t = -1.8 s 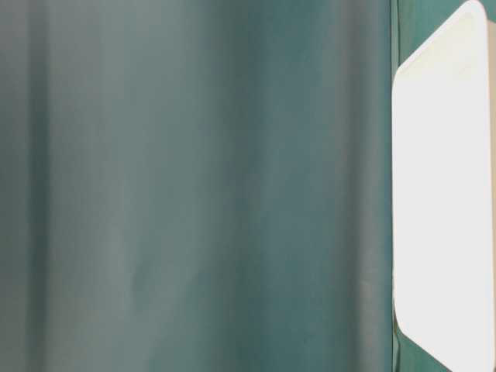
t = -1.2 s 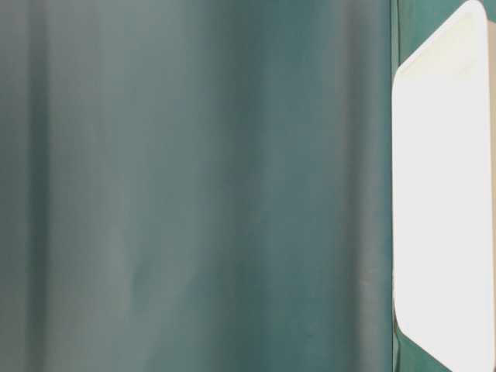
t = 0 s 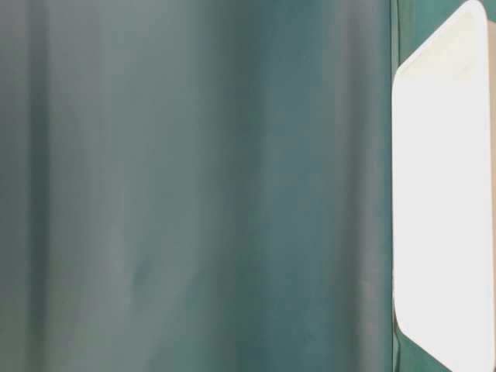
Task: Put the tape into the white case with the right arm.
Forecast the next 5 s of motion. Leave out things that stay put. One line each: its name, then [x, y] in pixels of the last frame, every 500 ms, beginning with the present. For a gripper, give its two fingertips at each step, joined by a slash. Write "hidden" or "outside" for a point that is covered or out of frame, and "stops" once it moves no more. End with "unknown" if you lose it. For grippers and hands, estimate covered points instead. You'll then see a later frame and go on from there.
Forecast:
black tape roll: hidden hidden hidden hidden [477, 168] [452, 167] [434, 171] [440, 179] [471, 190] [477, 192] [477, 192]
robot's right gripper: outside outside outside outside outside [460, 162]/[454, 163] [456, 171]/[451, 171] [453, 180]/[439, 178] [474, 156]/[441, 155] [438, 27]/[410, 44] outside

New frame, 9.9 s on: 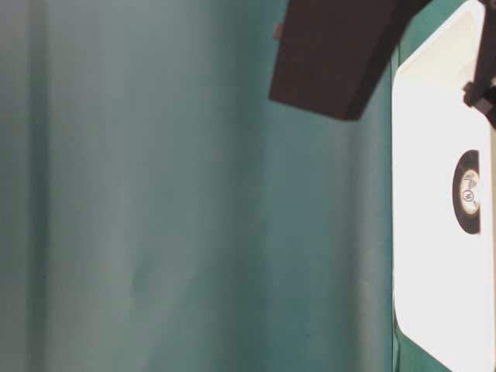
blue tape roll: hidden hidden hidden hidden hidden hidden [452, 226] [446, 211] [441, 195] stops
robot's right gripper: outside outside outside outside outside outside [441, 211]/[435, 211] [395, 192]/[391, 190] [414, 197]/[398, 191] [426, 195]/[397, 184] [434, 96]/[402, 98]

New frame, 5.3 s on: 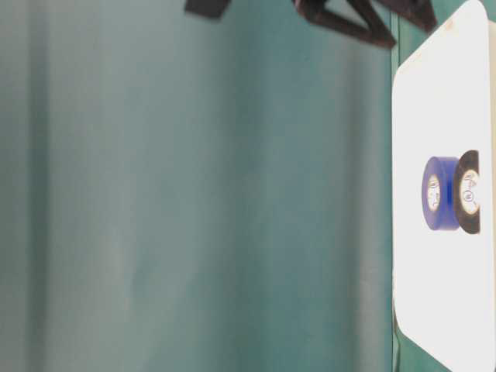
robot's right gripper: [429, 22]/[398, 35] outside outside outside outside outside outside/[468, 48] outside/[477, 227] outside outside outside

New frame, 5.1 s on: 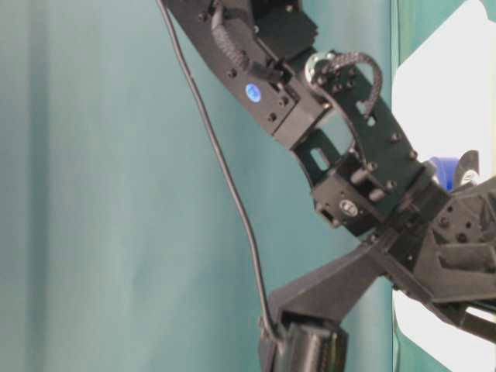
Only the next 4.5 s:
yellow tape roll: hidden hidden hidden hidden hidden [475, 354] [420, 314] [393, 294] [423, 281] [448, 270]
robot's right gripper: outside outside outside outside outside [448, 348]/[443, 341] [394, 296]/[391, 290] [380, 282]/[378, 277] [392, 277]/[383, 261] [384, 277]/[370, 250]

